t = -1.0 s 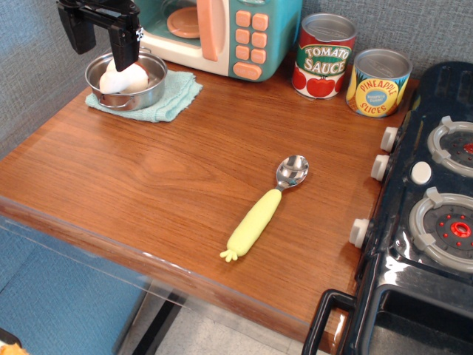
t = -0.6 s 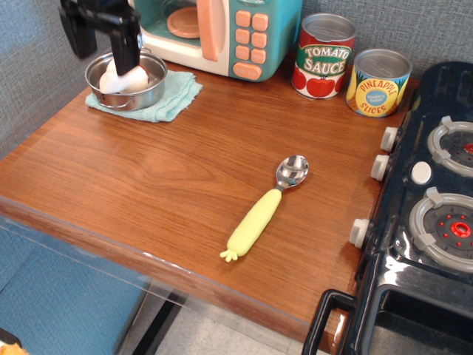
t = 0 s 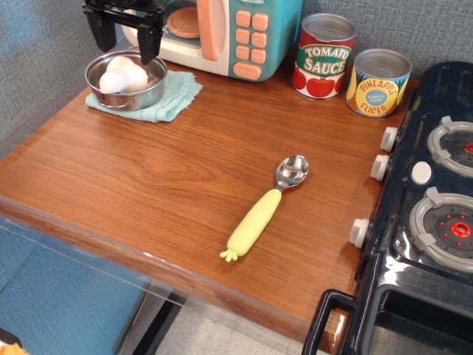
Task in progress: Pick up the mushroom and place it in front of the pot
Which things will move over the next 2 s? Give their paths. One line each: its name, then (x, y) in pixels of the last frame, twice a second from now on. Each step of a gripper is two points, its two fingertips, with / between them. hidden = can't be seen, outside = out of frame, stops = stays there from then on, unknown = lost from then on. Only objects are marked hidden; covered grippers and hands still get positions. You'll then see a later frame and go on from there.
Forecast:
toy mushroom: (124, 76) (124, 76) (122, 79) (123, 58) (52, 69)
black robot gripper: (107, 50)/(146, 64) (108, 55)/(146, 69) (108, 78)/(143, 91) (110, 51)/(139, 61) (44, 59)/(74, 69)

